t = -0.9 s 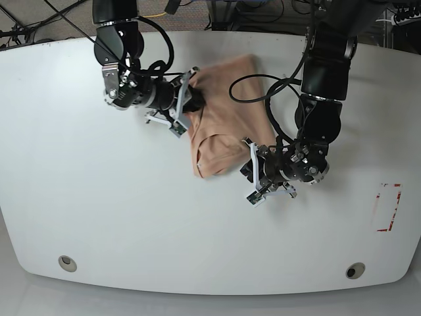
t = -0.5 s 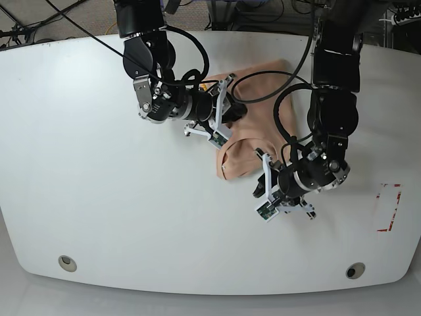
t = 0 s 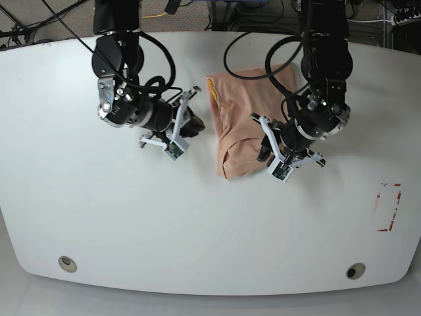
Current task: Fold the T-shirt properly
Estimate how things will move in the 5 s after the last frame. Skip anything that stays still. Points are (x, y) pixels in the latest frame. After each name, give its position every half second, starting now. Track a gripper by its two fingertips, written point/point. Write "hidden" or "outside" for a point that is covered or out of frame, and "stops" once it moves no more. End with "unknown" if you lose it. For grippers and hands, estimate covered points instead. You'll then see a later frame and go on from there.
peach T-shirt: (257, 122) (257, 122) (285, 129) (365, 130) (403, 127) (418, 126) stops
robot's left gripper: (268, 170)/(261, 166) (243, 139)/(236, 136) (283, 128)/(277, 126) (362, 131)/(357, 128) (420, 129)/(416, 127) (412, 163)/(407, 160) (353, 174)/(347, 171) (339, 130)/(332, 128) (333, 53)/(326, 51) outside outside
robot's right gripper: (204, 131)/(200, 135) (166, 131)/(161, 134) (165, 133)/(160, 136) (166, 130)/(162, 133) (156, 134)/(152, 137) (158, 141)/(153, 143) (148, 151)/(142, 154) (132, 119)/(126, 120) (134, 50)/(129, 51) outside outside

